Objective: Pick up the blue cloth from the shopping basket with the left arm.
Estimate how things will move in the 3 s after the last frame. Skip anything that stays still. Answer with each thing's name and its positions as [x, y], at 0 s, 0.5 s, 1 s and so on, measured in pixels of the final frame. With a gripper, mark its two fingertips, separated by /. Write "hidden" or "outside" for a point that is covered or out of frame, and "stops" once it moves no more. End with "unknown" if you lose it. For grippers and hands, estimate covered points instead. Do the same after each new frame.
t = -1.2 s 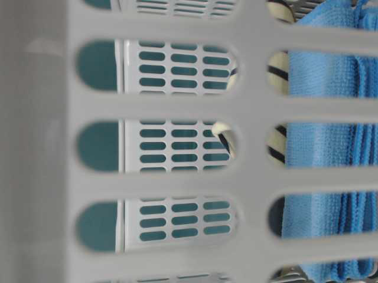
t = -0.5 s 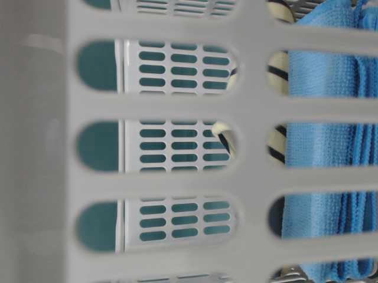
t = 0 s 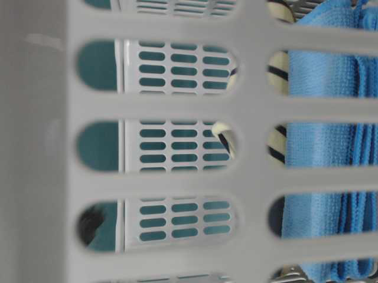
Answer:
blue cloth: [333, 144] [333, 144] [333, 144] [313, 151] [222, 178] [131, 206] [77, 222]
robot gripper: [100, 209]/[104, 217] [218, 142]/[225, 154] [337, 123]/[340, 136] [345, 130]/[350, 143] outside outside outside

